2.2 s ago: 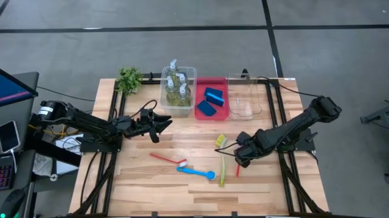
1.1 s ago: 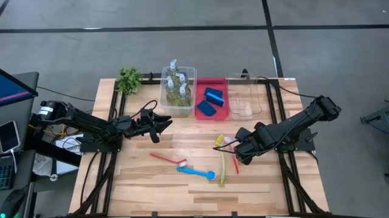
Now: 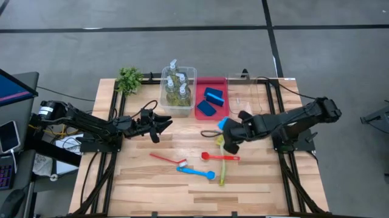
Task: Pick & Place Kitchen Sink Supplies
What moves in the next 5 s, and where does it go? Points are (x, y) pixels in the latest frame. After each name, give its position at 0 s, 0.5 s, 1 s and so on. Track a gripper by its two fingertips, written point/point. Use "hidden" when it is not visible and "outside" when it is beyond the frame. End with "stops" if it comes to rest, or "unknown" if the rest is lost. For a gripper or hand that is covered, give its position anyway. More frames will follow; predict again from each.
blue sponge: (227, 125) (214, 104) (210, 96) (208, 106) stops
robot's left gripper: (172, 118)/(173, 122) (172, 118)/(173, 121) (172, 118)/(173, 121) (172, 118)/(173, 121) (172, 118)/(173, 121) (173, 121)/(173, 124) (173, 125)/(174, 129) stops
robot's right gripper: (228, 133)/(228, 133) (217, 107)/(217, 107) (212, 100)/(212, 100) (210, 103)/(211, 100) (209, 114)/(210, 109) (211, 142)/(211, 137) (210, 159)/(211, 154) (212, 163)/(212, 158) (211, 162)/(212, 155) (212, 161)/(212, 159) (212, 164)/(213, 159)

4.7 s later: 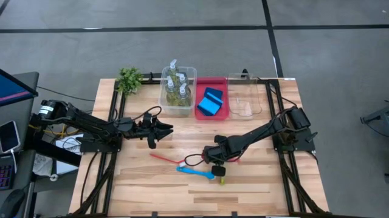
red dish brush: (219, 158) (219, 158) (219, 158) (218, 152) (217, 147) (221, 135) (234, 113) (246, 91) (246, 91) (245, 90) (242, 92)
robot's right gripper: (212, 161)/(212, 160) (212, 166)/(213, 157) (214, 164)/(215, 157) (213, 163)/(213, 161) (209, 157)/(209, 155) (216, 137)/(217, 135) (235, 108)/(236, 106) (241, 92)/(242, 90) (240, 86)/(241, 85) (240, 89)/(242, 87) (240, 90)/(243, 88)

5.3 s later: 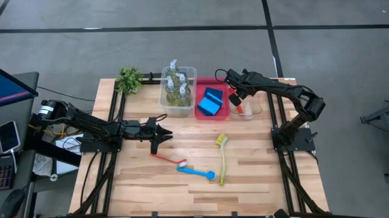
red dish brush: (170, 160) (170, 160) (170, 160) (170, 160) (170, 160) (170, 160) (171, 157) (172, 143) (173, 128) (169, 114) (177, 116)
robot's left gripper: (173, 133)/(173, 137) (172, 139)/(172, 142) (170, 149)/(168, 154) (166, 153)/(165, 161) (165, 155)/(163, 162) (164, 157)/(164, 160) (166, 161)/(166, 162) (170, 154)/(170, 154) (170, 133)/(169, 134) (165, 118)/(165, 119) (176, 122)/(176, 123)
robot's right gripper: (240, 91)/(244, 88) (234, 88)/(238, 85) (228, 99)/(231, 96) (222, 112)/(225, 107) (219, 117)/(222, 112) (219, 117)/(222, 113) (218, 117)/(220, 113) (212, 118)/(214, 114) (203, 119)/(205, 114) (198, 123)/(199, 117) (191, 123)/(192, 117)

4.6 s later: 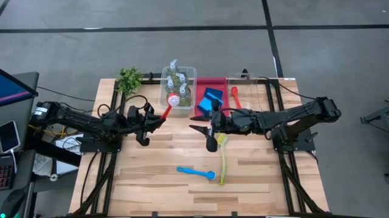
red dish brush: (168, 111) (179, 118) (186, 122) (186, 122) (186, 123) (186, 123) (185, 123) (189, 120) (203, 111) (227, 98) (242, 91)
robot's left gripper: (166, 118)/(166, 119) (179, 124)/(179, 125) (183, 127)/(183, 128) (183, 127)/(183, 128) (183, 127)/(183, 128) (183, 127)/(183, 128) (183, 125)/(182, 129) (182, 121)/(181, 130) (183, 117)/(182, 126) (183, 110)/(184, 118) (183, 109)/(185, 117)
robot's right gripper: (196, 124)/(197, 118) (192, 122)/(192, 116) (192, 124)/(193, 116) (192, 121)/(193, 118) (192, 119)/(192, 119) (192, 119)/(192, 119) (192, 119)/(192, 119) (193, 118)/(193, 118) (206, 111)/(206, 110) (226, 99)/(226, 99) (240, 90)/(240, 90)

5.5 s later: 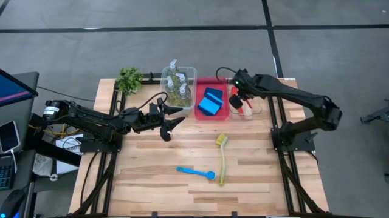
red dish brush: (243, 94) (242, 97) (242, 100) stops
robot's left gripper: (183, 109)/(185, 117) (184, 111)/(185, 119) (184, 111)/(185, 119) (184, 114)/(186, 122) (185, 128)/(185, 137) (189, 148)/(187, 157) (189, 160)/(186, 168) (192, 166)/(189, 174) (203, 168)/(201, 176) (202, 170)/(201, 178) (202, 172)/(202, 175)
robot's right gripper: (239, 92)/(239, 91) (238, 94)/(239, 93) (238, 94)/(239, 93) (235, 87)/(236, 87) (237, 91)/(237, 90) (229, 105)/(230, 105) (221, 122)/(222, 121) (221, 137)/(221, 136) (225, 140)/(225, 140) (227, 147)/(228, 146) (229, 151)/(229, 151)

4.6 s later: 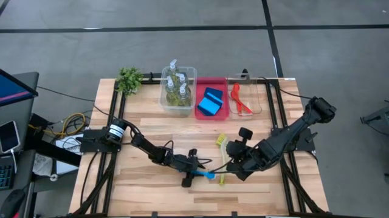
blue dish brush: (197, 173) (197, 171) (198, 168) (197, 158) (194, 148) (191, 138) (188, 128) (193, 137) stops
robot's left gripper: (202, 170)/(201, 177) (203, 172)/(202, 174) (206, 170)/(206, 172) (206, 159)/(206, 161) (204, 143)/(204, 145) (198, 127)/(199, 130) (194, 120)/(195, 123) (195, 120)/(195, 120) (195, 124)/(195, 125) (197, 132)/(199, 137) (194, 136)/(197, 142)
robot's right gripper: (228, 148)/(228, 147) (229, 153)/(230, 152) (233, 160)/(233, 159) (233, 162)/(233, 161) (228, 161)/(229, 160) (220, 144)/(221, 143) (212, 130)/(215, 126) (208, 127)/(213, 118) (208, 128)/(213, 119) (208, 131)/(213, 122) (209, 134)/(214, 124)

